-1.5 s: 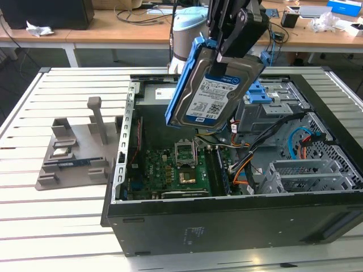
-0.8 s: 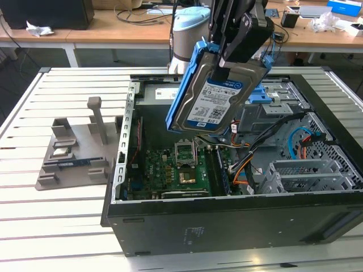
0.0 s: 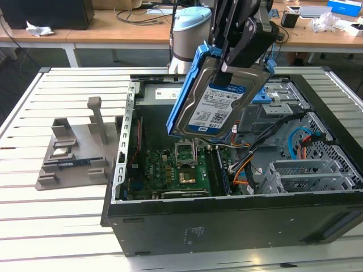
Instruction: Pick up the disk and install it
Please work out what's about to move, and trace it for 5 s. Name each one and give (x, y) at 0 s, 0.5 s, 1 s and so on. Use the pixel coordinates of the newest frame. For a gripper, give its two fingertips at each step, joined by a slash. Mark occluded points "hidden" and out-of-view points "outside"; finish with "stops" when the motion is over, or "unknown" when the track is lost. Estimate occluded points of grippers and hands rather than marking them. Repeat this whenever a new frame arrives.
hard disk in blue caddy: (219, 95) (220, 98) (221, 102) (222, 105) (226, 110) (232, 112) (239, 107) (254, 105) (273, 105) (284, 107) (296, 109)
black robot gripper: (222, 86)/(221, 79) (223, 89)/(222, 82) (224, 93)/(223, 86) (226, 97)/(224, 90) (229, 104)/(228, 96) (235, 108)/(233, 100) (244, 103)/(242, 95) (261, 101)/(258, 93) (283, 100)/(280, 92) (297, 103)/(293, 95) (312, 105)/(307, 97)

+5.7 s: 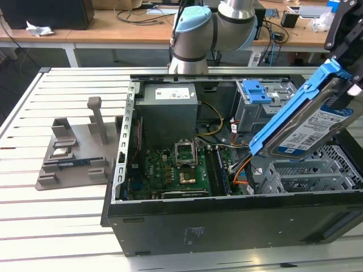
hard disk in blue caddy: (316, 112) (334, 115) (347, 116) (356, 117) (360, 120) (362, 123) (362, 124) (362, 125) (362, 126) (362, 125) (359, 122)

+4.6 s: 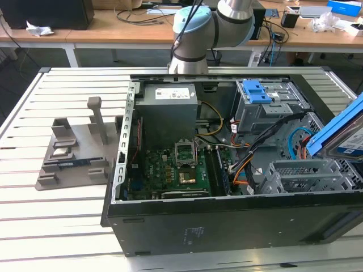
hard disk in blue caddy: (362, 125) (358, 121) (353, 119) (351, 118) (360, 122) (362, 123) (361, 122) (352, 119) (344, 119) (340, 121) (336, 123)
black robot gripper: outside outside outside outside outside outside outside outside (361, 115)/(355, 107) (357, 117)/(351, 110) (353, 121)/(346, 113)

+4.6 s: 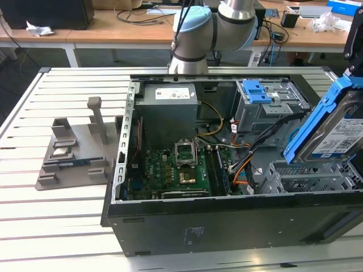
hard disk in blue caddy: (339, 121) (335, 124) (331, 126) (328, 128) (326, 129) (326, 130) (326, 132) (324, 136) (323, 140) (322, 143) (320, 148)
black robot gripper: (356, 118)/(350, 110) (352, 121)/(346, 113) (347, 125)/(341, 117) (343, 127)/(337, 119) (340, 127)/(335, 120) (340, 129)/(335, 121) (341, 131)/(335, 123) (339, 135)/(334, 127) (338, 138)/(332, 130) (335, 142)/(330, 134) (331, 146)/(326, 139)

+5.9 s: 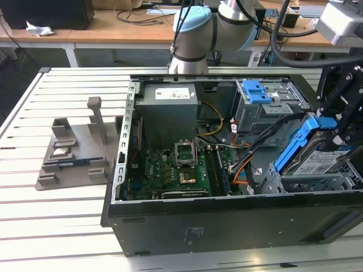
hard disk in blue caddy: (317, 152) (303, 171) (295, 181) stops
black robot gripper: (327, 151)/(322, 143) (326, 152)/(316, 136) (324, 149)/(314, 136) (321, 145)/(316, 141) (320, 144)/(317, 140) (321, 141)/(318, 138) (324, 141)/(321, 137) (327, 141)/(324, 137) (327, 141)/(324, 137) (330, 143)/(322, 132) (332, 145)/(321, 127)

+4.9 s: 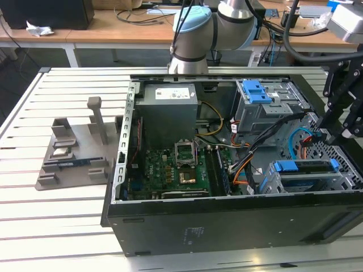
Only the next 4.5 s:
power connector with red and orange wires: (319, 138) (319, 138) (319, 138) (319, 138) (319, 138) (319, 139) (319, 141) (321, 148) (320, 153) (318, 156)
black robot gripper: (332, 144)/(321, 126) (330, 145)/(319, 128) (328, 145)/(318, 129) (326, 145)/(316, 130) (324, 145)/(315, 132) (322, 144)/(316, 135) (321, 144)/(318, 139) (323, 152)/(320, 148) (323, 158)/(319, 153) (320, 160)/(317, 156)

